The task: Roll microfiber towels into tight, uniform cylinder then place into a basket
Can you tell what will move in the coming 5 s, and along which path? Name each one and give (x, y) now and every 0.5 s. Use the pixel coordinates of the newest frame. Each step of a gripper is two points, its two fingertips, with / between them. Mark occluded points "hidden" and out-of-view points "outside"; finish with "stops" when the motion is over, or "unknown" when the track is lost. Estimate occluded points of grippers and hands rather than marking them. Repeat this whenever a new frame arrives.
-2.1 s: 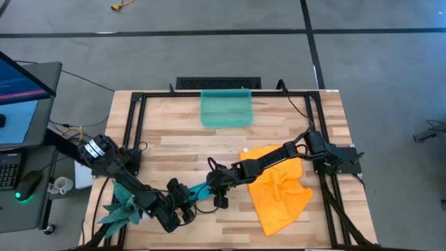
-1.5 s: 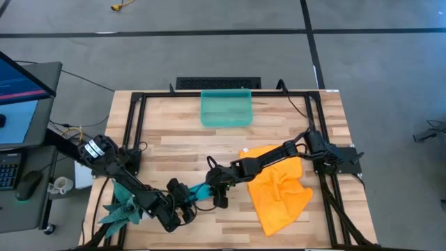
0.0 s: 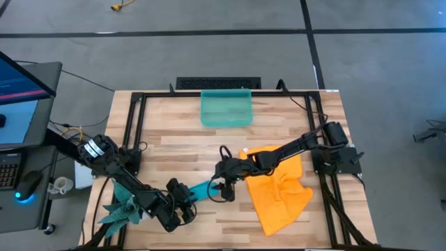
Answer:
rolled teal towel: (204, 190) (204, 190) (204, 190) (203, 192) (202, 194) (201, 195) (200, 196) (200, 196) (200, 197) (201, 199) (205, 195)
robot's left gripper: (192, 195)/(195, 200) (192, 195)/(195, 200) (192, 195)/(195, 201) (193, 195)/(195, 201) (193, 195)/(196, 201) (191, 193)/(196, 203) (181, 178)/(187, 187) (187, 186)/(191, 194) (188, 191)/(192, 199) (192, 198)/(193, 201) (199, 196)/(199, 196)
robot's right gripper: (211, 188)/(212, 178) (212, 189)/(213, 179) (210, 192)/(211, 183) (211, 195)/(212, 191) stops

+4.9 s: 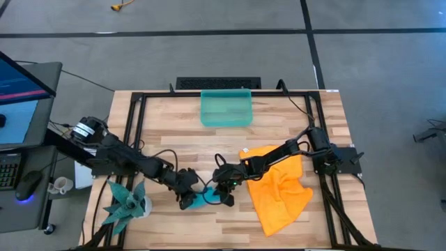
rolled teal towel: (203, 197) (209, 185) (214, 162) (218, 136) (221, 120) (224, 107) (225, 99) stops
robot's left gripper: (197, 197)/(197, 197) (203, 186)/(203, 186) (209, 163)/(209, 163) (212, 134)/(212, 134) (212, 107)/(212, 107) (217, 96)/(217, 96) (217, 99)/(217, 99) (216, 99)/(216, 99) (214, 96)/(216, 100) (215, 98)/(216, 102) (212, 94)/(214, 97)
robot's right gripper: (214, 193)/(214, 193) (217, 180)/(218, 179) (220, 160)/(220, 160) (223, 135)/(223, 135) (225, 111)/(225, 111) (233, 97)/(233, 97) (233, 102)/(234, 102) (234, 101)/(234, 101) (235, 102)/(236, 101) (235, 103)/(239, 98) (239, 103)/(244, 97)

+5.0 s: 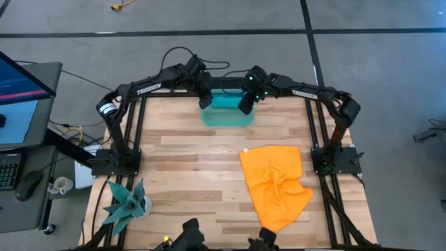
orange microfiber towel: (275, 185) (275, 185) (275, 185) (275, 185) (275, 185) (275, 185) (275, 183) (260, 173) (256, 171) stops
robot's left gripper: (212, 94)/(214, 97) (212, 111)/(213, 116) (213, 137)/(215, 142) (218, 150)/(218, 156) (233, 156)/(234, 161) (249, 161)/(250, 166) (245, 157)/(246, 161) (227, 149)/(229, 153) (225, 155)/(227, 160) (236, 180)/(237, 186) (244, 191)/(245, 197)
robot's right gripper: (239, 103)/(244, 97) (242, 126)/(245, 120) (245, 152)/(247, 144) (253, 170)/(255, 164) (256, 177)/(259, 172) (260, 184)/(262, 179) (260, 183)/(262, 178) (259, 178)/(261, 174) (259, 179)/(261, 174) (258, 183)/(260, 179) (257, 193)/(259, 188)

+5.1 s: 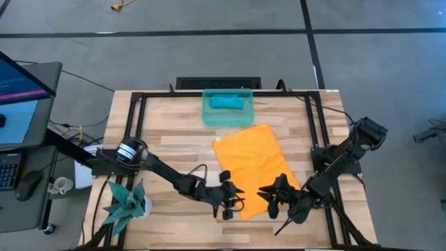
orange microfiber towel: (256, 171) (256, 171) (250, 175) (236, 176) stops
robot's left gripper: (245, 192)/(246, 198) (244, 195)/(245, 201) (230, 199)/(230, 204) (207, 191)/(207, 197) (203, 196)/(203, 201) (202, 195)/(202, 201) (204, 200)/(204, 207) (201, 200)/(201, 210) (200, 197)/(200, 205) (202, 194)/(201, 204) (209, 207)/(207, 217)
robot's right gripper: (256, 193)/(258, 189) (255, 196)/(257, 191) (255, 197)/(257, 192) (254, 197)/(256, 192) (249, 206)/(250, 199) (248, 211)/(249, 204) (253, 221)/(253, 213) (253, 221)/(252, 210) (252, 223)/(251, 212) (255, 225)/(253, 214) (258, 230)/(257, 220)

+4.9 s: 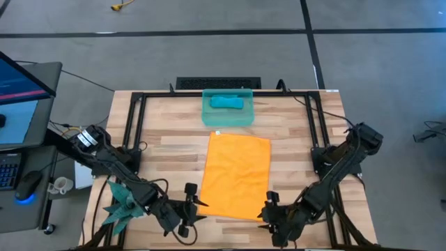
orange microfiber towel: (236, 176) (236, 176) (236, 176) (236, 177) (236, 177) (236, 178) (234, 185) (229, 185) (229, 181) stops
robot's left gripper: (209, 207)/(207, 217) (209, 206)/(207, 216) (208, 206)/(206, 216) (208, 205)/(206, 214) (207, 203)/(206, 211) (208, 209)/(208, 209) (204, 208)/(204, 208) (198, 202)/(198, 202) (204, 170)/(204, 170) (208, 163)/(208, 163) (207, 162)/(208, 164)
robot's right gripper: (259, 228)/(258, 218) (257, 228)/(257, 219) (258, 224)/(258, 215) (258, 224)/(258, 215) (258, 222)/(258, 215) (257, 222)/(257, 222) (253, 230)/(253, 230) (254, 224)/(254, 224) (257, 188)/(257, 188) (259, 179)/(259, 179) (257, 174)/(257, 174)

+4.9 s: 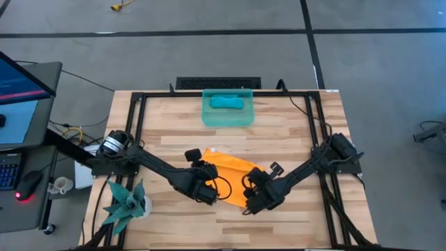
orange microfiber towel: (228, 179) (229, 179) (229, 179) (229, 179) (229, 179) (229, 176) (226, 168) (224, 162) (224, 162) (218, 167) (211, 173)
robot's left gripper: (207, 162)/(208, 163) (200, 161)/(201, 165) (200, 174)/(201, 177) (216, 177)/(217, 181) (218, 171)/(220, 174) (213, 169)/(214, 172) (212, 151)/(213, 154) (228, 169)/(229, 172) (238, 188)/(238, 192) (224, 201)/(224, 204) (202, 203)/(201, 207)
robot's right gripper: (258, 174)/(258, 174) (256, 176)/(257, 175) (257, 176)/(262, 171) (266, 178)/(270, 173) (269, 189)/(273, 186) (261, 183)/(263, 181) (262, 178)/(263, 176) (267, 179)/(268, 178) (265, 180)/(266, 180) (263, 178)/(264, 177) (257, 175)/(258, 174)

